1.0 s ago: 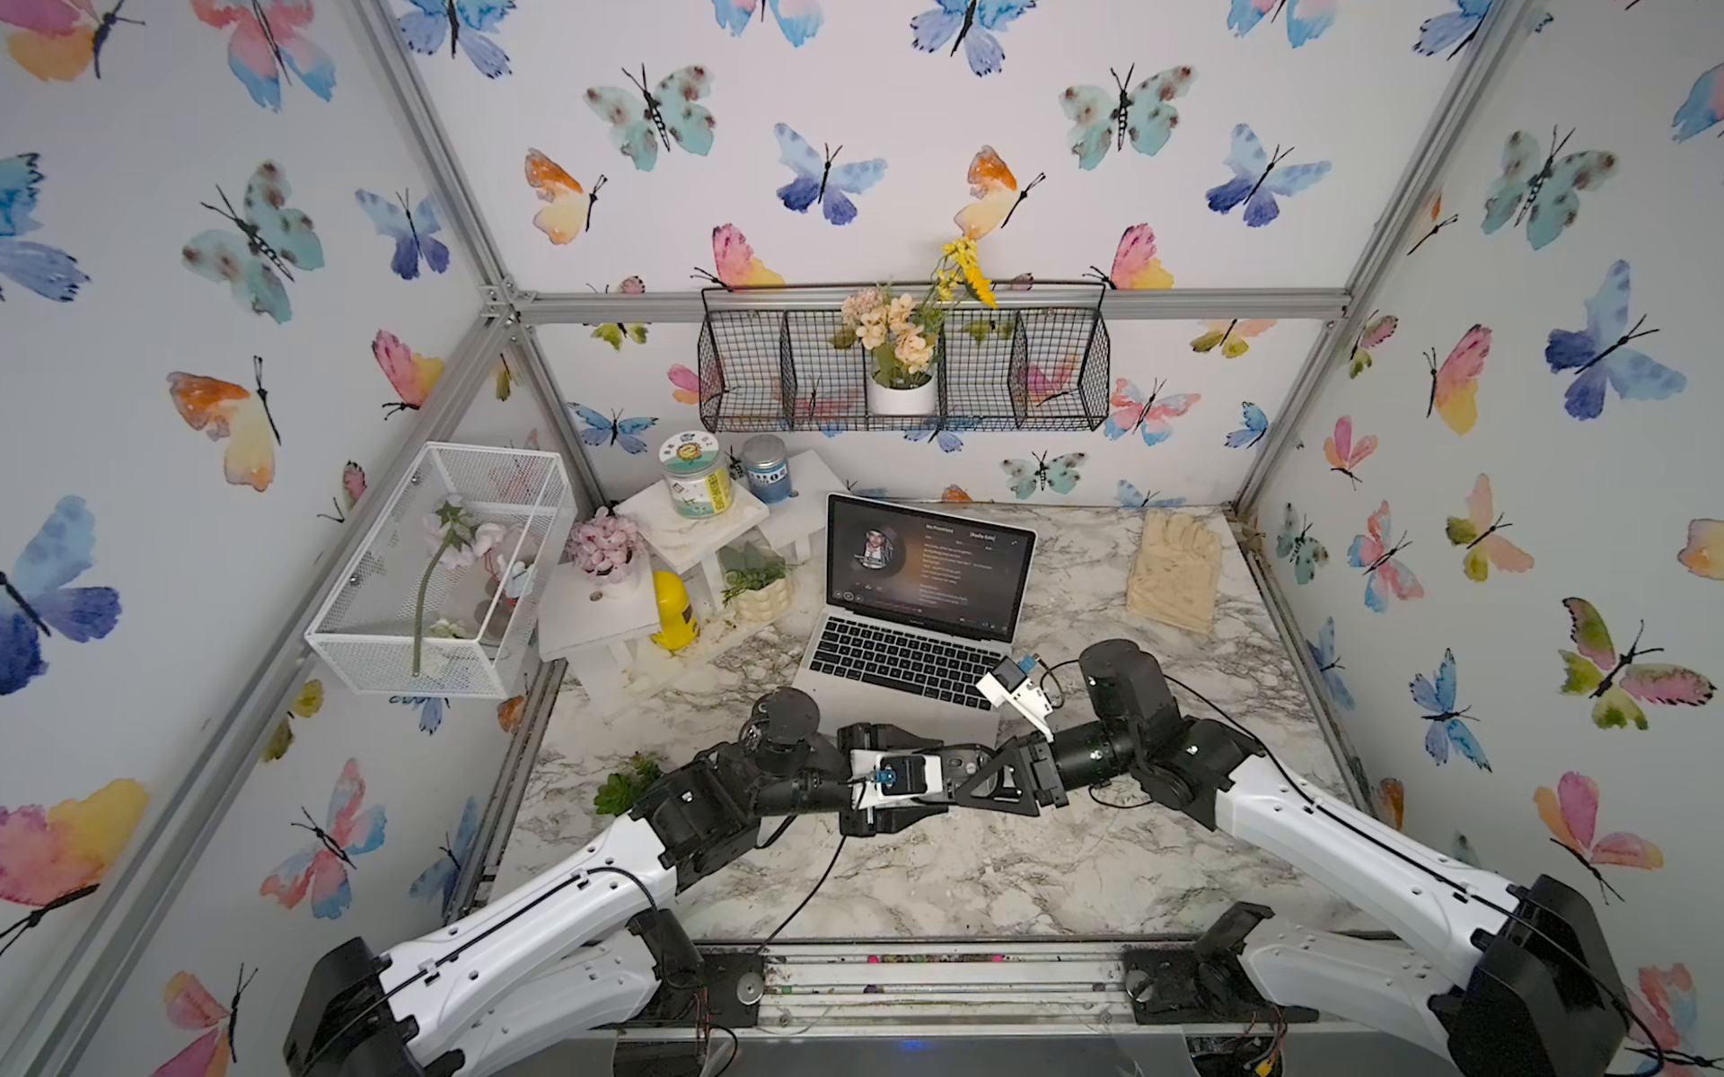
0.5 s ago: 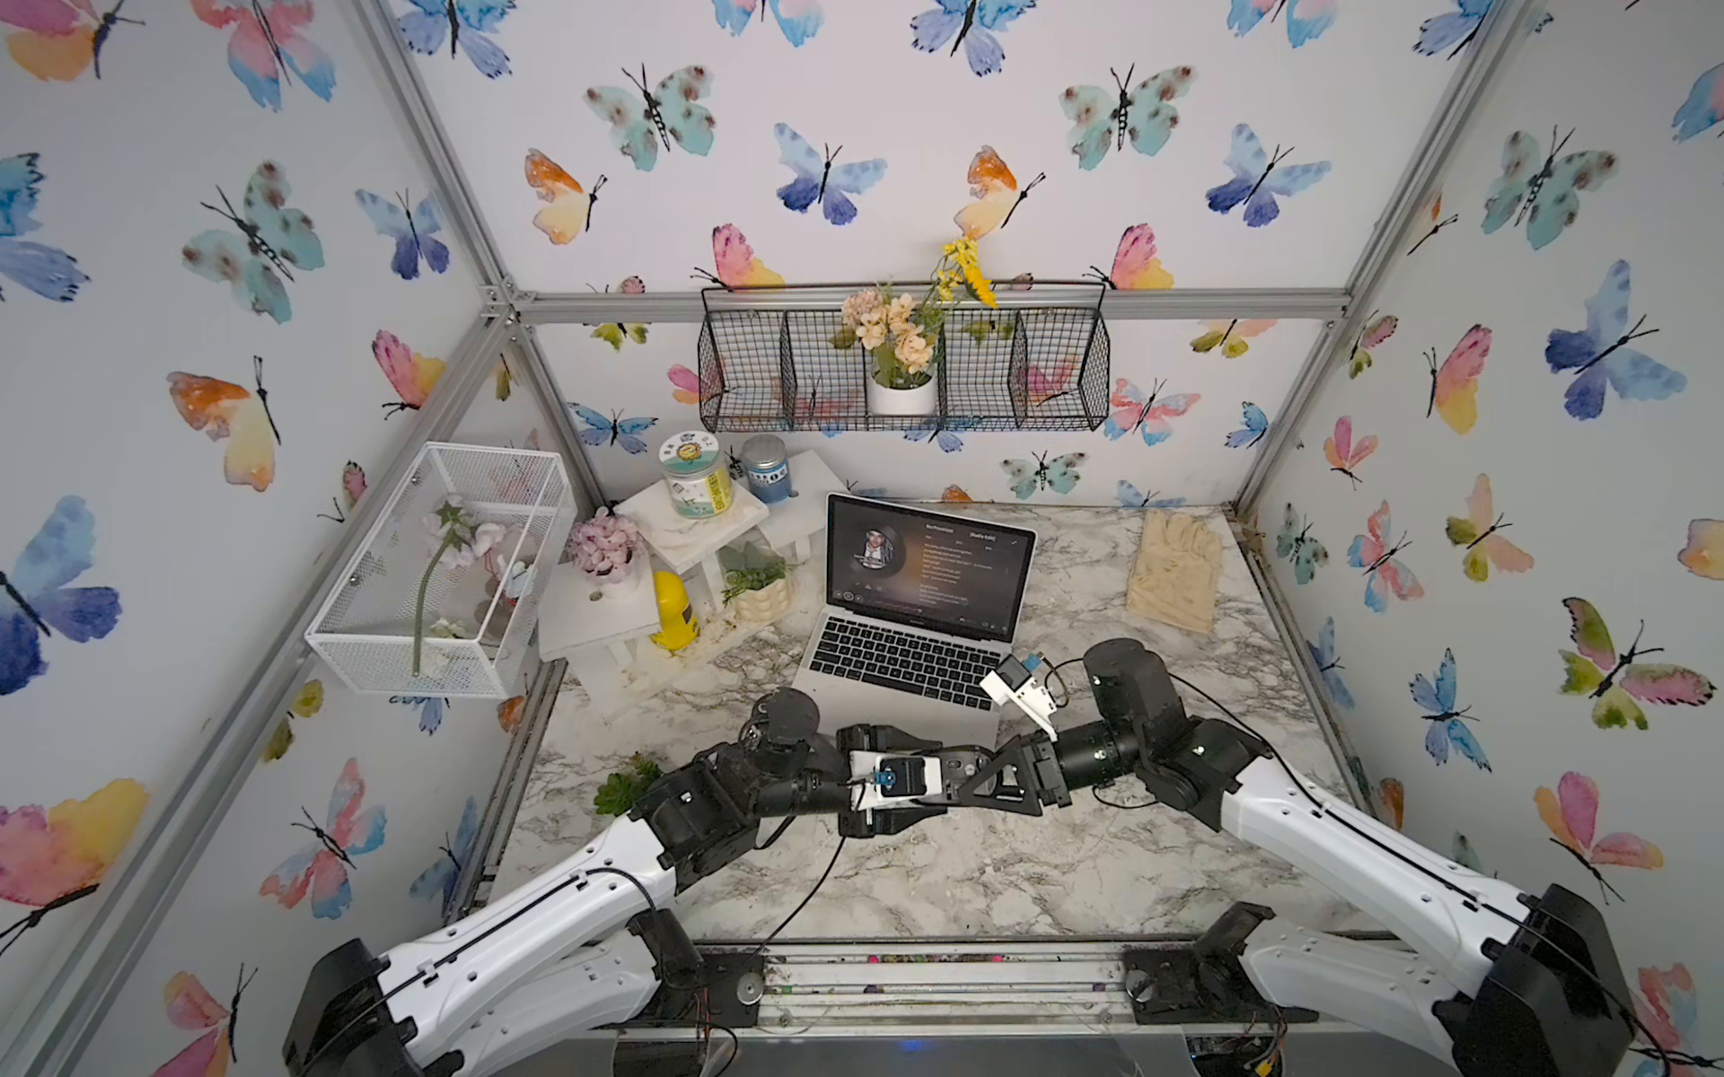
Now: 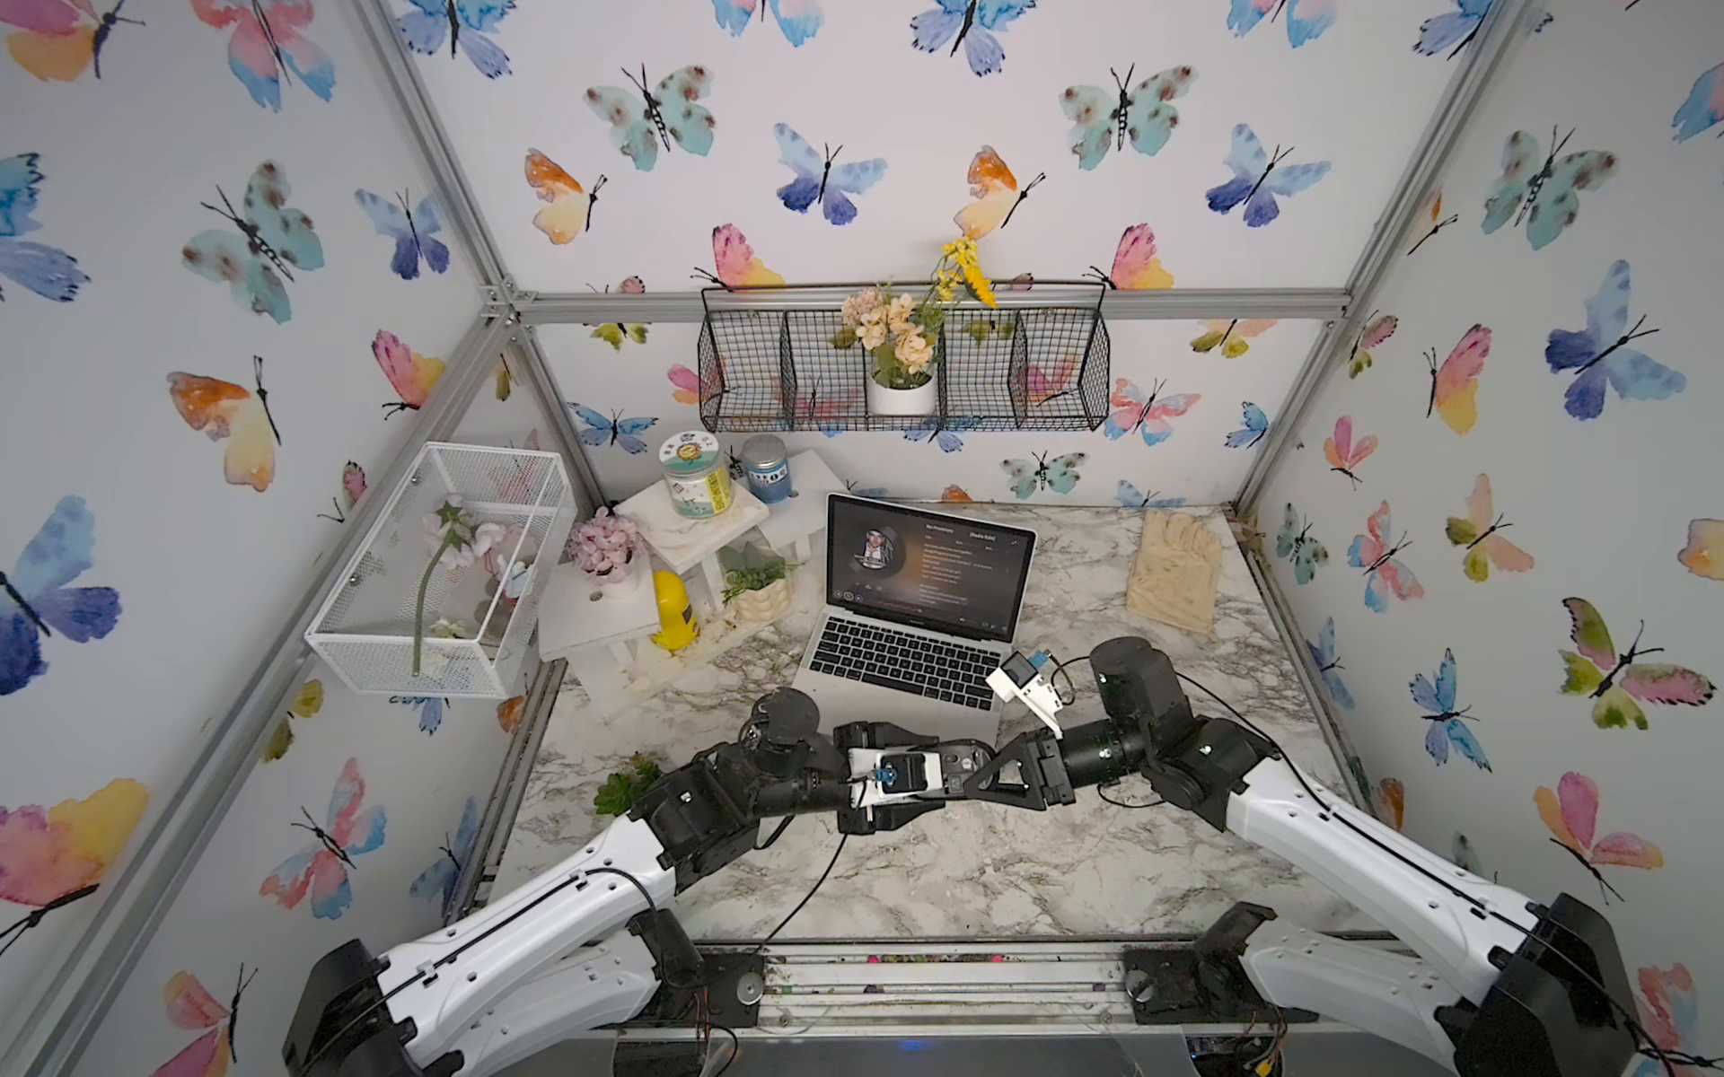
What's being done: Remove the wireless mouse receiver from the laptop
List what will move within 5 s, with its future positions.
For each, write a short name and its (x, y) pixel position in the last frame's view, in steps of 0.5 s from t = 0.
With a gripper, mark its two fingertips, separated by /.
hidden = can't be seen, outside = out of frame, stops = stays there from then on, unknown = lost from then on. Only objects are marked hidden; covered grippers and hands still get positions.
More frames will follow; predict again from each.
right gripper: (964, 778)/(959, 792) (959, 778)/(956, 792) (952, 773)/(949, 787) (946, 763)/(946, 777) (952, 769)/(952, 782) (957, 773)/(957, 787) (960, 775)/(960, 789) (960, 775)/(960, 791) (952, 775)/(952, 789) (928, 789)/(925, 802) (936, 789)/(931, 802)

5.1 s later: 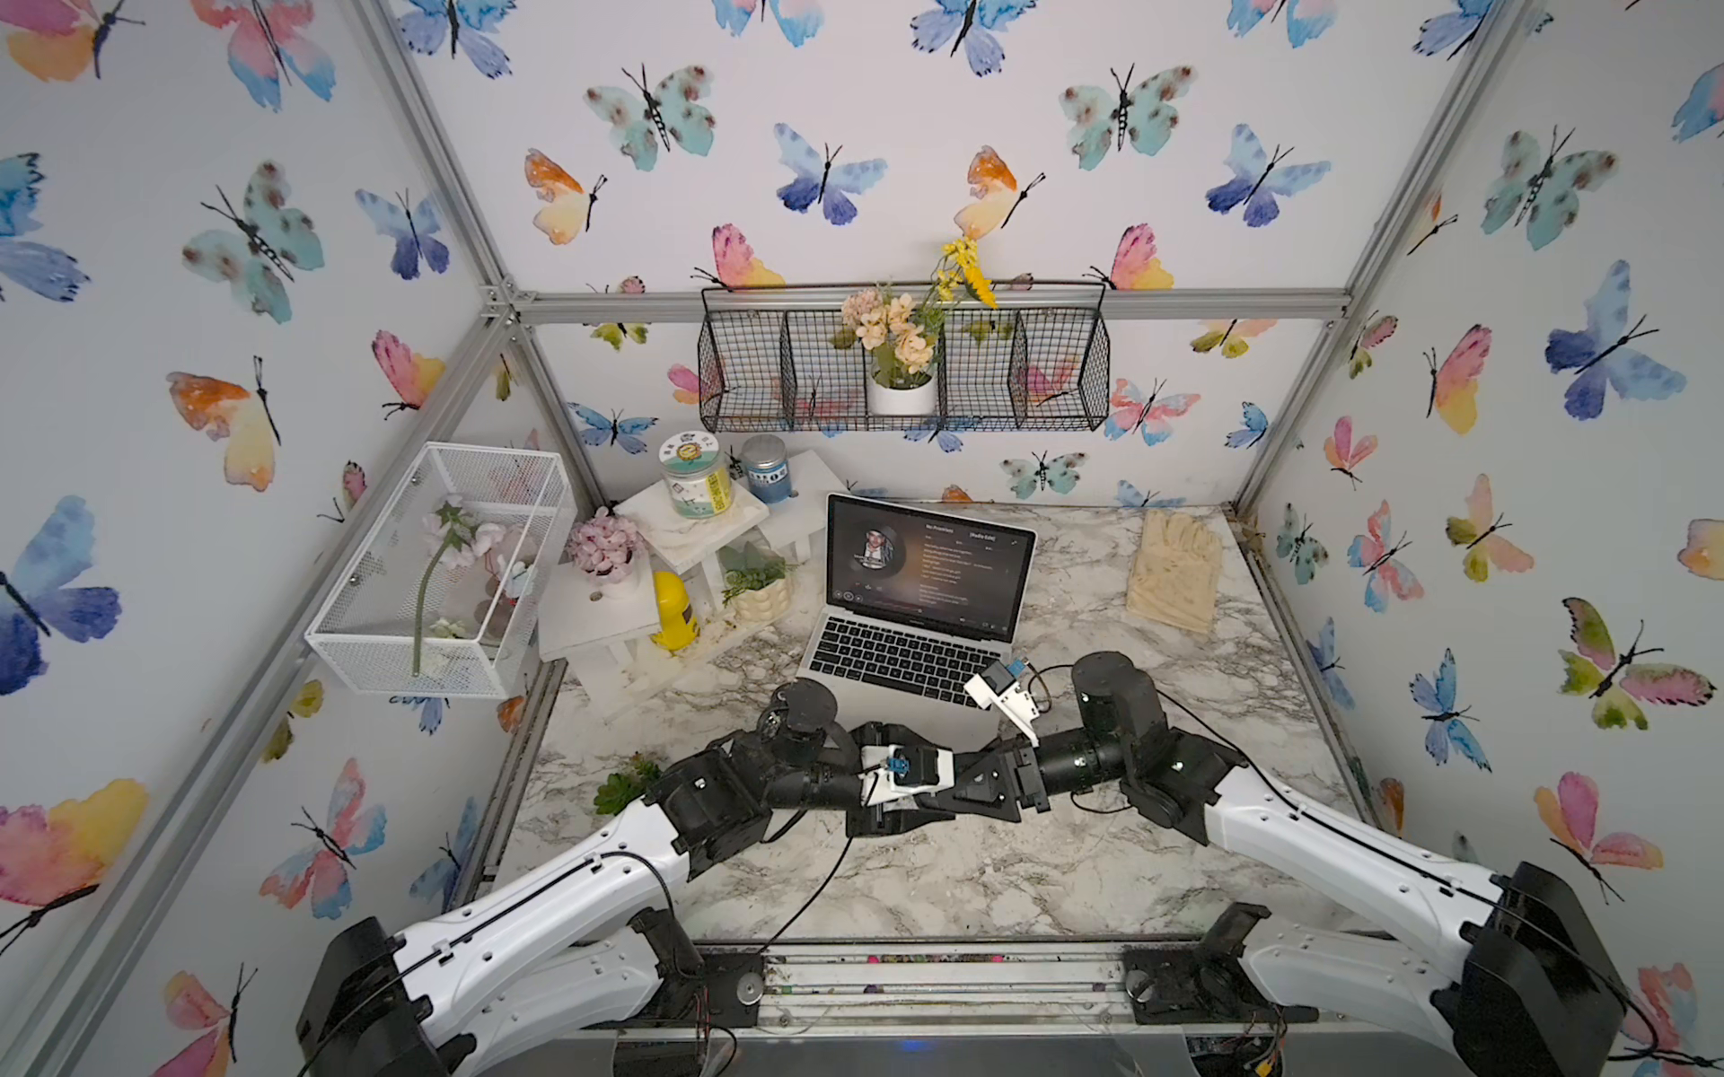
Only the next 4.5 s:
black wireless mouse: (951, 784) (964, 794) (961, 795) (963, 771) (1000, 737) (1076, 723) (1096, 720) stops
left gripper: (945, 751)/(954, 816) (954, 762)/(948, 827) (950, 761)/(945, 825) (940, 734)/(948, 811) (910, 694)/(924, 782) (868, 680)/(856, 739) (817, 672)/(805, 719) (778, 665)/(776, 715) (743, 660)/(751, 712) (735, 665)/(744, 719)
right gripper: (937, 789)/(932, 802) (951, 767)/(959, 786) (949, 768)/(955, 782) (949, 755)/(953, 773) (959, 723)/(962, 744) (993, 698)/(998, 714) (1031, 686)/(1034, 707) (1085, 676)/(1083, 711) (1131, 666)/(1126, 712) (1129, 649)/(1123, 697)

